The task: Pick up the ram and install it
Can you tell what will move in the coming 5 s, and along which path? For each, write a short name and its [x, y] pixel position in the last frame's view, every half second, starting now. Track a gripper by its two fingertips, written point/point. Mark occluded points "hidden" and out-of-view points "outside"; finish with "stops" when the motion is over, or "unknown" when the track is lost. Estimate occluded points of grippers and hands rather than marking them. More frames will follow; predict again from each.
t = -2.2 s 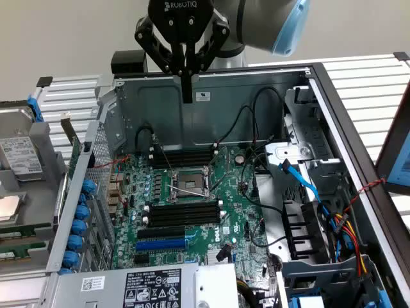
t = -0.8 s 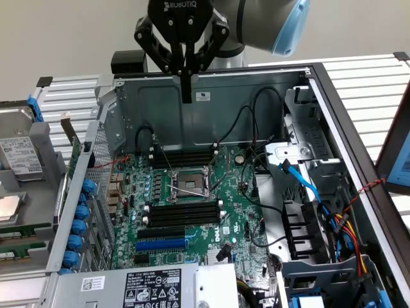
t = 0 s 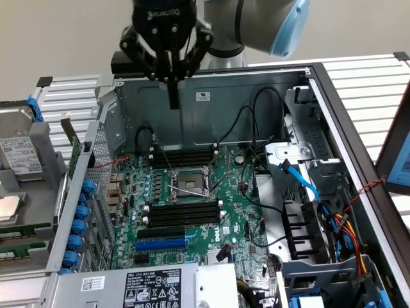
black Robotiq gripper: [172, 109]/[177, 109] [156, 111]/[161, 111] [140, 113]/[145, 112] [124, 115]/[129, 114] [108, 117]/[113, 116] [92, 118]/[97, 117] [78, 120]/[82, 118] [63, 121]/[67, 119] [48, 122]/[52, 120] [34, 125]/[38, 121] [20, 127]/[25, 123]

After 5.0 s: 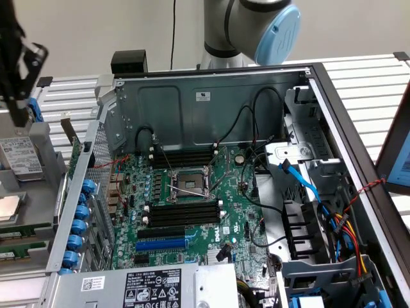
black Robotiq gripper: [20, 127]/[25, 123] [7, 131]/[12, 125] [0, 133]/[4, 126] outside outside outside outside outside outside outside outside

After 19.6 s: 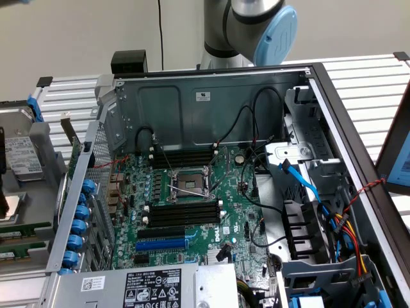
black Robotiq gripper: [3, 218]/[6, 209] [6, 223]/[9, 215] [9, 229]/[13, 220] [12, 234]/[16, 225] [14, 238]/[17, 228] [15, 241]/[19, 232] [17, 244]/[20, 235] [18, 247]/[21, 237] stops

